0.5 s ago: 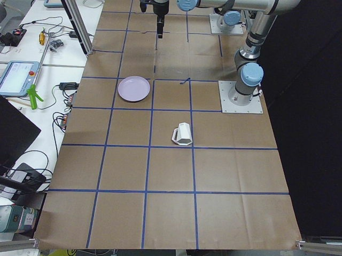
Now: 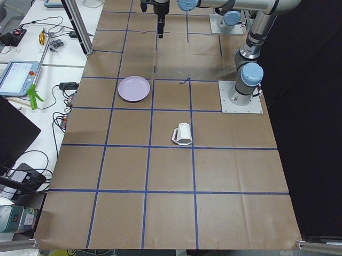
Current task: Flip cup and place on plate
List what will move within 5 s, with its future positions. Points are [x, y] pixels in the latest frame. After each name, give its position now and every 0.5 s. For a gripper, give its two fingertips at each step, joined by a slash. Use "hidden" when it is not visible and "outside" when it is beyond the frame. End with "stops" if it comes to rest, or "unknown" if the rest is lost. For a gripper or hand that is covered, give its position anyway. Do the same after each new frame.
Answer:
white faceted cup: [183, 134] [183, 134] [183, 134] [183, 134] [183, 134] [183, 134] [183, 134] [182, 133] [181, 132] [170, 116] [158, 99]
robot gripper: [161, 38]/[161, 35] [162, 52]/[162, 49] [164, 66]/[164, 62] [166, 89]/[166, 85] [169, 121]/[169, 116] [175, 129]/[175, 129] [182, 131]/[182, 136] [183, 129]/[183, 133] [184, 128]/[184, 131] [172, 112]/[172, 115] [158, 95]/[158, 97]

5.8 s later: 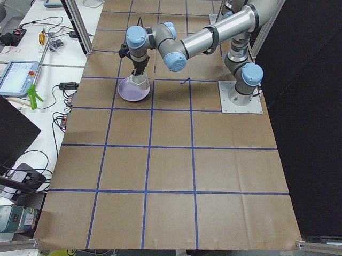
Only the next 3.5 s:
white faceted cup: [139, 81] [131, 84] [133, 84] stops
robot gripper: [137, 76]/[138, 75] [131, 78]/[133, 77] [133, 79]/[135, 77] [139, 72]/[141, 69] [148, 58]/[150, 55] [155, 48]/[156, 45] [159, 43]/[159, 40] [161, 40]/[161, 37]

